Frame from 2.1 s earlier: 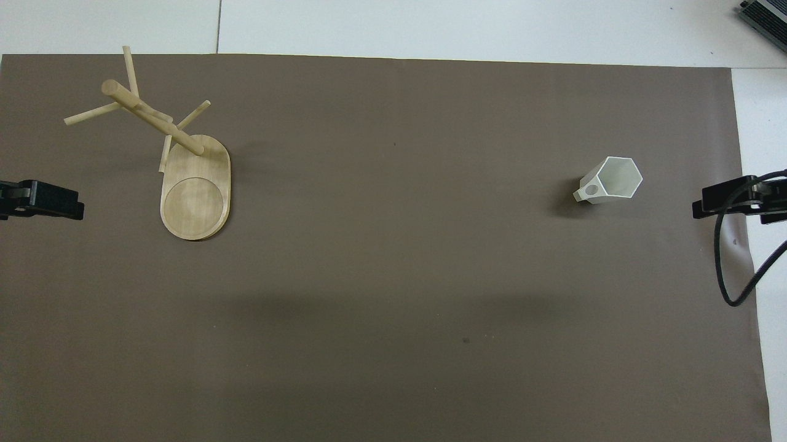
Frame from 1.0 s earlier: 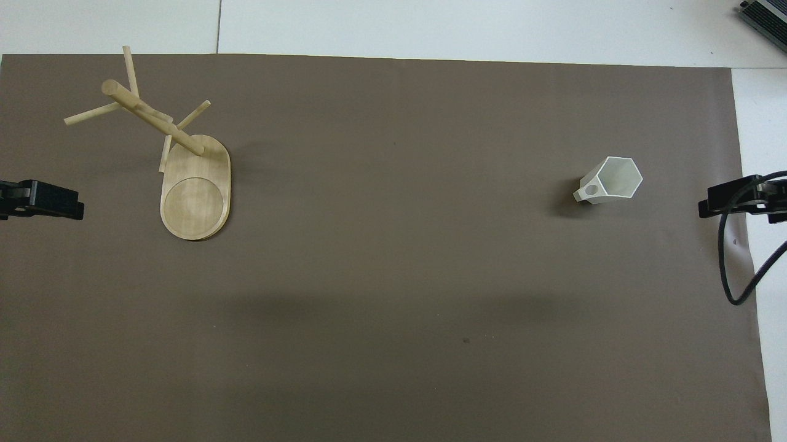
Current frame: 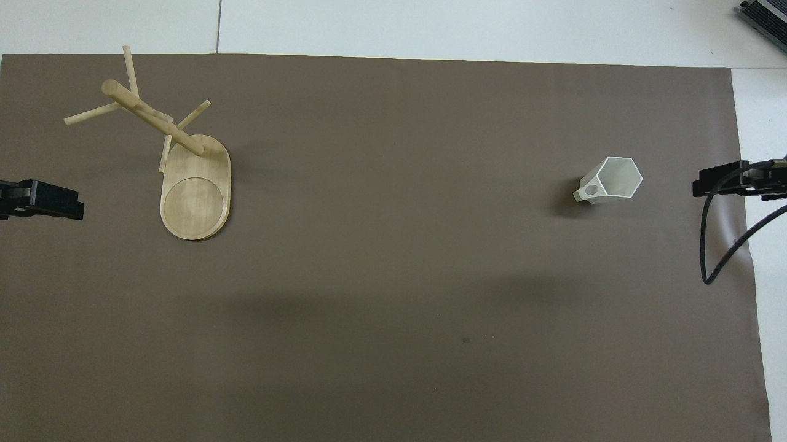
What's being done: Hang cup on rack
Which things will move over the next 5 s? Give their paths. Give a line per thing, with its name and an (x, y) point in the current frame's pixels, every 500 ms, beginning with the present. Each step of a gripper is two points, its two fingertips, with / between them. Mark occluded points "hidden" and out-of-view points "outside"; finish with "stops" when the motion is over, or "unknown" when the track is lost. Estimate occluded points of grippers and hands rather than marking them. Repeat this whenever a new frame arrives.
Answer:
white faceted cup: (610, 180) (610, 180) (610, 180) (610, 180) (610, 180) (610, 180) (608, 176) (605, 171) (591, 168) (550, 155) (473, 133)
robot's right gripper: (767, 196)/(701, 192) (712, 185)/(656, 183) (673, 178)/(625, 180) (663, 174)/(617, 175) (655, 168)/(610, 170) (647, 168)/(607, 170) (630, 168)/(617, 168) (625, 166)/(623, 166) (624, 171)/(622, 171) (576, 154)/(574, 154) (491, 130)/(489, 130)

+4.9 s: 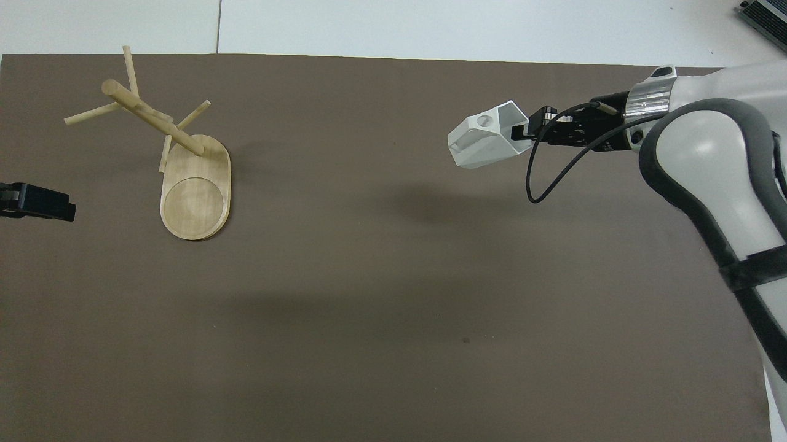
white faceted cup: (489, 135) (409, 128) (316, 138) (259, 154) (239, 161) stops
robot's left gripper: (60, 211)/outside (74, 222)/(17, 193) (99, 215)/(60, 173) (126, 217)/(100, 162) (123, 230)/(106, 169) (145, 224)/(127, 164) (212, 229)/(197, 167) (221, 226)/(204, 164) (224, 217)/(206, 155) (224, 217)/(209, 152) (230, 216)/(215, 151)
robot's right gripper: (506, 133)/(505, 133) (415, 123)/(414, 122) (337, 146)/(335, 145) (284, 157)/(282, 156) (277, 162)/(275, 162) stops

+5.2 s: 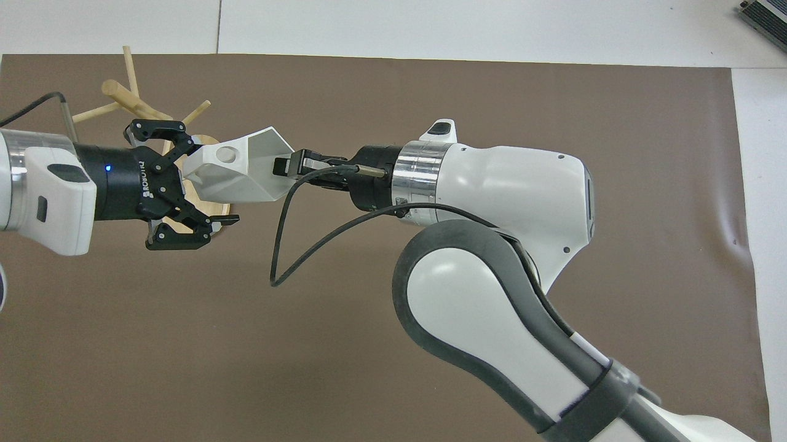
white faceted cup: (240, 167) (240, 169) (240, 169) (251, 176) (250, 174) (239, 169) (229, 165) (228, 155) (226, 145) (214, 136) (196, 129)
robot's left gripper: (231, 211)/(216, 152) (230, 205)/(218, 156) (231, 205)/(218, 157) (240, 211)/(228, 162) (239, 210)/(226, 162) (229, 210)/(211, 167) (224, 205)/(194, 173) (238, 188)/(203, 171) (241, 169)/(205, 160) (221, 162)/(185, 157) (208, 157)/(173, 154)
robot's right gripper: (278, 167)/(276, 167) (279, 169)/(276, 168) (279, 169)/(277, 168) (288, 172)/(269, 164) (307, 177)/(262, 159) (355, 152)/(309, 143) (448, 116)/(407, 114) (534, 115)/(490, 124) (602, 140)/(558, 150) (647, 173)/(600, 180) (691, 202)/(639, 203)

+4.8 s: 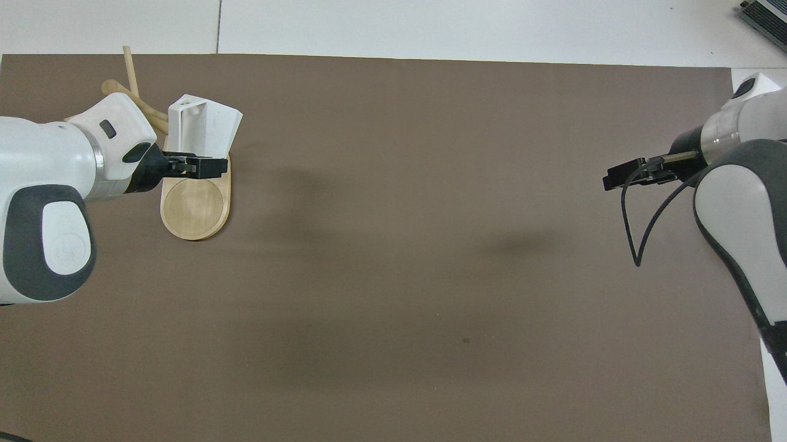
white faceted cup: (203, 131) (187, 128) (180, 127) (178, 126) (177, 123) (177, 117) (176, 124) stops
robot's left gripper: (213, 158)/(177, 155) (202, 156)/(167, 154) (195, 154)/(161, 153) (191, 152)/(157, 153) (190, 152)/(156, 154) (193, 151)/(147, 154) (193, 156)/(148, 158) (165, 180)/(114, 176) (116, 198)/(53, 189) (86, 199)/(16, 188) (88, 206)/(17, 194)
robot's right gripper: (669, 191)/(619, 193) (719, 221)/(664, 220) (733, 231)/(673, 226) (745, 229)/(684, 223) (778, 222)/(712, 217) outside/(732, 216) stops

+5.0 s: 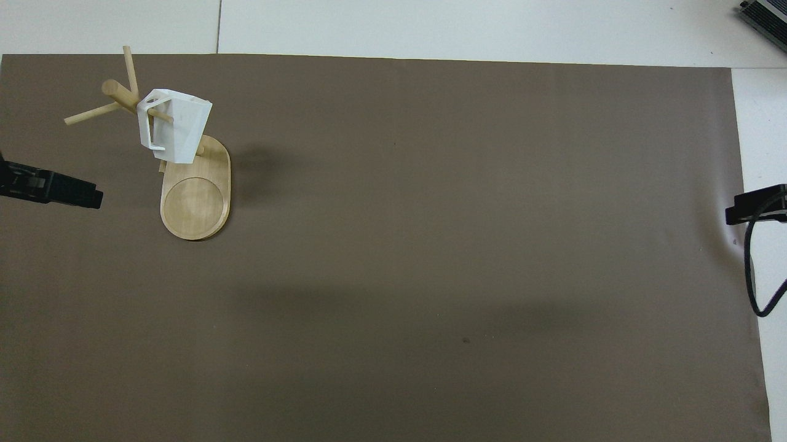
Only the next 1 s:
robot's left gripper: (88, 205)/(17, 194) (83, 205)/(12, 195) (71, 202)/outside

